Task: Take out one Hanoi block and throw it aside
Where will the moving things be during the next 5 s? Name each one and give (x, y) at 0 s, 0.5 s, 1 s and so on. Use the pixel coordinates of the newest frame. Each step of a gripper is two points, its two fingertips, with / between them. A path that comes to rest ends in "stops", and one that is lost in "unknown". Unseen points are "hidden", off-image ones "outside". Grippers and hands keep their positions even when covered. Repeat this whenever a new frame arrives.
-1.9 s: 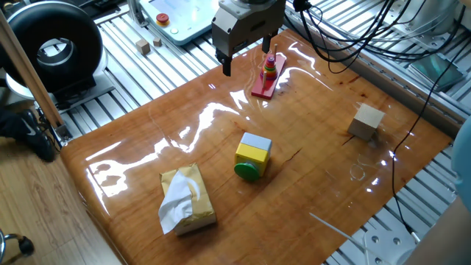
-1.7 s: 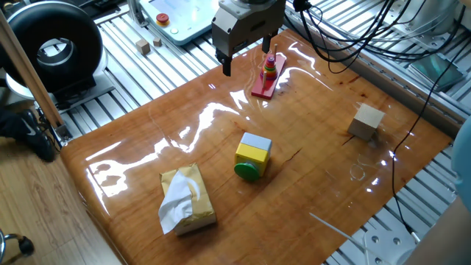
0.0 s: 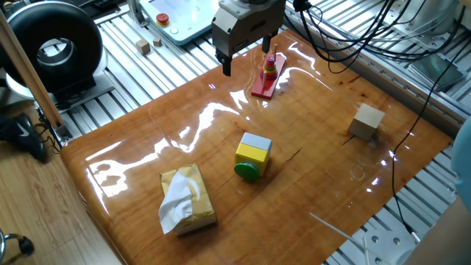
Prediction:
robot gripper: (227, 75)/(266, 52) (227, 75)/(266, 52) (227, 75)/(266, 52) (227, 75)/(266, 52) (227, 76)/(266, 53) (232, 76)/(264, 61) (242, 73)/(258, 67) (249, 72)/(255, 69) (251, 71)/(255, 70) (250, 66)/(254, 63) (250, 64)/(254, 62)

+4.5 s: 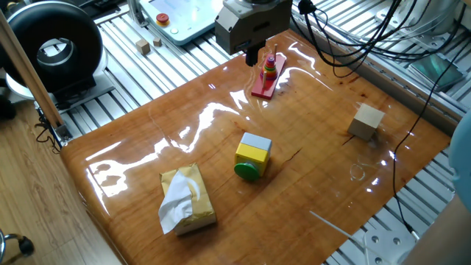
robot gripper: (250, 66)/(254, 63) (250, 64)/(254, 62) (249, 64)/(254, 62) (249, 64)/(254, 62) (243, 66)/(257, 59) (247, 68)/(262, 59) (250, 69)/(265, 60) (251, 70)/(266, 60) (251, 70)/(266, 60) (251, 70)/(266, 60) (247, 66)/(264, 57)

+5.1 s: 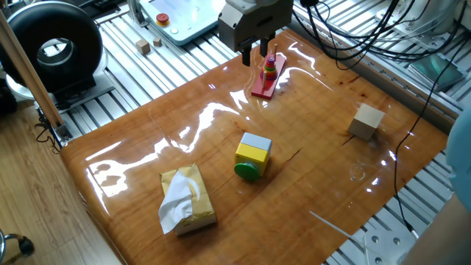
robot gripper: (247, 65)/(263, 56) (247, 65)/(263, 56) (253, 36)/(262, 32) (253, 36)/(262, 32) (253, 36)/(262, 32) (253, 36)/(262, 32) (267, 18)/(272, 13) stops

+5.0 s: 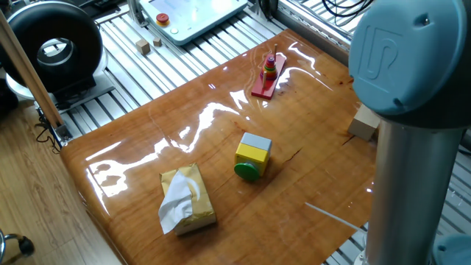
robot gripper: (266, 18)/(270, 13) (266, 18)/(270, 13) (266, 18)/(270, 13) (266, 18)/(270, 13) (266, 18)/(271, 13) (266, 19)/(271, 14) (268, 22)/(273, 16) (268, 22)/(273, 16) (270, 23)/(275, 17) (270, 23)/(275, 17) (273, 27)/(279, 22)

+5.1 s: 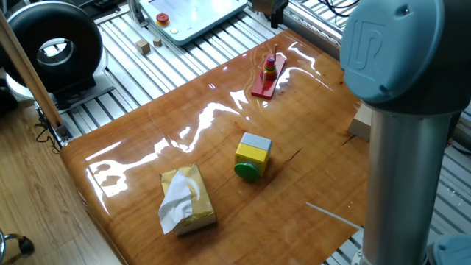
robot gripper: (274, 28)/(280, 23) (274, 28)/(280, 23) (273, 29)/(279, 24) (270, 34)/(276, 29) (266, 39)/(273, 34) (266, 45)/(272, 40) (266, 45)/(272, 40) (268, 49)/(274, 45) (269, 55)/(276, 50) stops

